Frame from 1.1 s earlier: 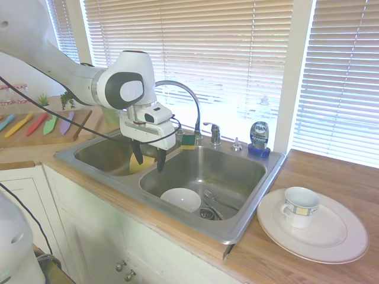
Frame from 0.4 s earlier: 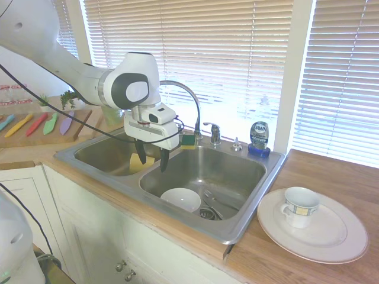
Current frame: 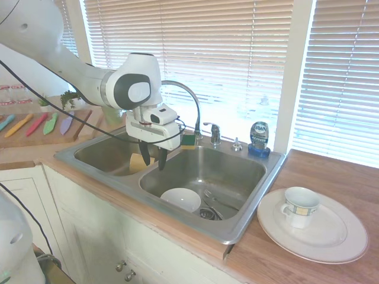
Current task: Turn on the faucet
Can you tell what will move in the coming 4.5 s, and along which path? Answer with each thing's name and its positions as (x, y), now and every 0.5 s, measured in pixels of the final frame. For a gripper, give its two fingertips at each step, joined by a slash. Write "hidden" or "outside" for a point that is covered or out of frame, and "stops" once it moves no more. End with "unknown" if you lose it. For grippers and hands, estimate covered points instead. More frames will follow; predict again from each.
gripper: (162, 171)/(149, 165) (163, 169)/(155, 165) (173, 154)/(172, 154) (191, 142)/(191, 142) (203, 137)/(203, 137) (208, 127)/(208, 127) (208, 119)/(208, 119) (209, 117)/(209, 117) (205, 132)/(205, 132) (197, 154)/(197, 154)

